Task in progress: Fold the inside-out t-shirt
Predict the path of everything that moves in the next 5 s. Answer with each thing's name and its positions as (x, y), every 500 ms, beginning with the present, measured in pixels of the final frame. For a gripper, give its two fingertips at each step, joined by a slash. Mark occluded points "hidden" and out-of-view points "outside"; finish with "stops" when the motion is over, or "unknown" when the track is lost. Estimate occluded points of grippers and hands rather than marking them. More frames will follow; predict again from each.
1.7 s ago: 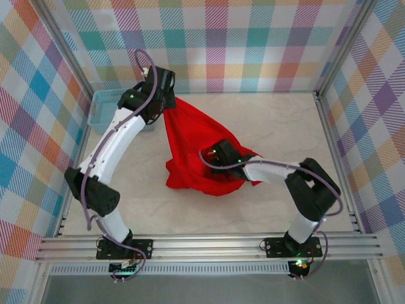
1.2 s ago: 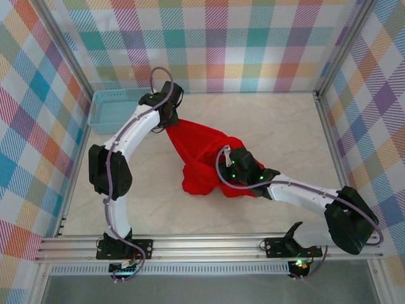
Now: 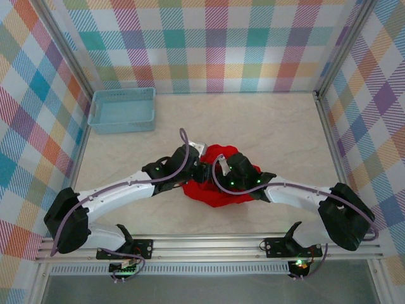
red t-shirt: (220, 176) (219, 179) (225, 186) (225, 186) (220, 181) (214, 176) (215, 185) (215, 186) (215, 186) (216, 181) (218, 181)
robot's left gripper: (202, 165)/(210, 168) (188, 148)/(190, 147) (186, 170)/(202, 171) (195, 189)/(204, 191) (197, 188)/(197, 188) (168, 150)/(169, 150) (174, 195)/(178, 195) (166, 188)/(180, 187) (174, 185)/(182, 185) (173, 158)/(173, 158) (186, 176)/(198, 178)
robot's right gripper: (212, 177)/(213, 177) (215, 175)/(215, 175) (219, 169)/(220, 169) (224, 158)/(225, 157) (230, 143)/(231, 143) (250, 137)/(251, 137) (242, 185)/(252, 185) (216, 166)/(228, 164) (215, 169)/(218, 169) (232, 139)/(232, 139) (243, 147)/(244, 147)

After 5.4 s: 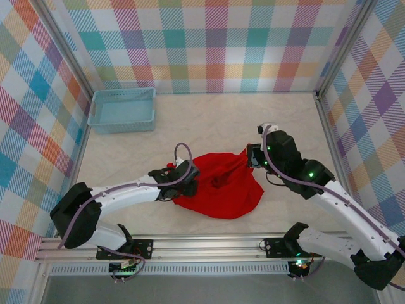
red t-shirt: (221, 184) (222, 184) (221, 185) (220, 185) (220, 186) (219, 185) (219, 185) (219, 185) (220, 185) (219, 174) (220, 172)
robot's left gripper: (180, 183)/(192, 185) (180, 182)/(193, 184) (162, 183)/(178, 181) (159, 186)/(175, 184) (158, 188)/(175, 185) (162, 189)/(177, 187) (178, 184)/(180, 184) (173, 165)/(175, 165) (188, 189)/(203, 195) (183, 169)/(183, 169) (178, 160)/(182, 160)
robot's right gripper: (249, 147)/(250, 147) (254, 146)/(256, 146) (230, 156)/(240, 154) (222, 176)/(228, 175) (229, 178)/(236, 178) (229, 174)/(229, 174) (236, 162)/(236, 162) (248, 160)/(249, 160) (247, 164)/(247, 163) (259, 157)/(260, 157) (276, 149)/(276, 149)

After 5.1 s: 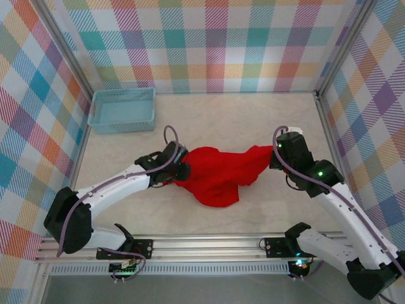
red t-shirt: (220, 172) (219, 174) (220, 174) (220, 173) (222, 173) (227, 168) (225, 157) (229, 151) (232, 145) (247, 156) (228, 158)
robot's left gripper: (176, 169)/(186, 170) (162, 184)/(177, 182) (164, 183)/(174, 181) (159, 177)/(165, 175) (160, 174)/(160, 174) (147, 140)/(147, 140) (137, 124)/(137, 123) (119, 93)/(119, 93) (144, 111)/(145, 111) (135, 128)/(135, 128) (153, 101)/(153, 101)
robot's right gripper: (281, 151)/(281, 151) (289, 158)/(290, 158) (290, 158)/(291, 158) (294, 158)/(295, 158) (295, 158)/(296, 158) (311, 137)/(312, 137) (316, 120)/(317, 120) (365, 91)/(366, 91) (323, 90)/(324, 90) (364, 118)/(365, 118) (324, 76)/(324, 76)

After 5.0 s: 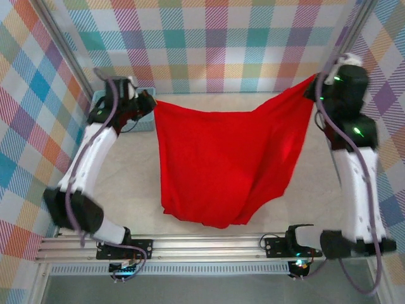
red t-shirt: (228, 158) (227, 167) (227, 168) (227, 166) (228, 163) (227, 159) (225, 157) (223, 162) (226, 166) stops
robot's left gripper: (154, 102)/(154, 102) (160, 126)/(173, 122) (181, 131)/(193, 131) (177, 124)/(184, 124) (174, 126)/(174, 126) (152, 112)/(153, 112) (149, 106)/(149, 106) (151, 112)/(151, 112) (155, 140)/(157, 139) (158, 154)/(167, 148) (163, 163)/(169, 159)
robot's right gripper: (322, 76)/(323, 77) (295, 106)/(296, 106) (293, 106)/(294, 106) (300, 113)/(301, 113) (309, 113)/(309, 113) (333, 112)/(333, 113) (330, 113)/(330, 113) (324, 118)/(324, 118) (306, 124)/(307, 125) (294, 122)/(294, 123) (294, 122)/(295, 122)

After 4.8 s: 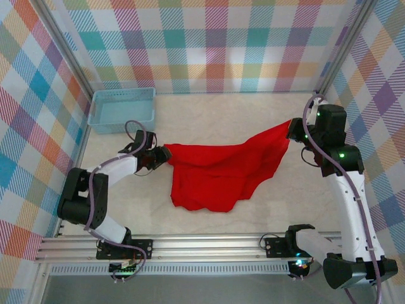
red t-shirt: (227, 168) (228, 167) (233, 159) (235, 151) (239, 165) (221, 177) (221, 177) (222, 173) (225, 146) (226, 140) (225, 140)
robot's left gripper: (162, 160)/(168, 156) (168, 158)/(168, 157) (153, 122)/(153, 122) (118, 121)/(118, 121) (123, 107)/(124, 107) (156, 123)/(166, 117) (163, 160)/(178, 155) (176, 172)/(189, 168) (182, 140)/(197, 135) (174, 171)/(189, 167) (182, 172)/(192, 169)
robot's right gripper: (294, 122)/(294, 123) (295, 123)/(296, 123) (332, 102)/(333, 103) (379, 102)/(380, 103) (366, 81)/(367, 81) (281, 96)/(295, 99) (258, 144)/(275, 148) (243, 181)/(257, 185) (253, 142)/(265, 149) (257, 170)/(267, 175) (251, 173)/(260, 178)

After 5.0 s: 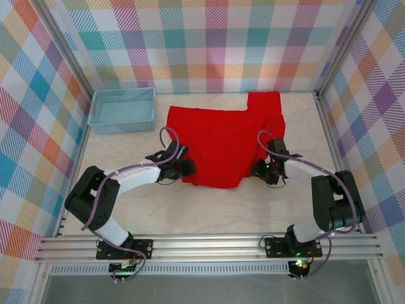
red t-shirt: (225, 140) (225, 140) (225, 140) (225, 140) (226, 141) (229, 148) (230, 153) stops
robot's left gripper: (182, 172)/(192, 169) (186, 173)/(190, 172) (188, 172)/(188, 172) (188, 172)/(188, 172) (186, 172)/(186, 172) (175, 162)/(175, 162) (163, 150)/(163, 150) (153, 152)/(153, 152) (161, 136)/(162, 136) (177, 145)/(191, 143) (201, 153)/(215, 153)
robot's right gripper: (251, 173)/(260, 178) (250, 174)/(259, 177) (251, 174)/(259, 177) (244, 169)/(251, 172) (254, 169)/(254, 169) (283, 157)/(284, 157) (295, 143)/(296, 144) (298, 143)/(299, 143) (290, 138)/(290, 138) (265, 140)/(276, 142) (239, 152)/(249, 154)

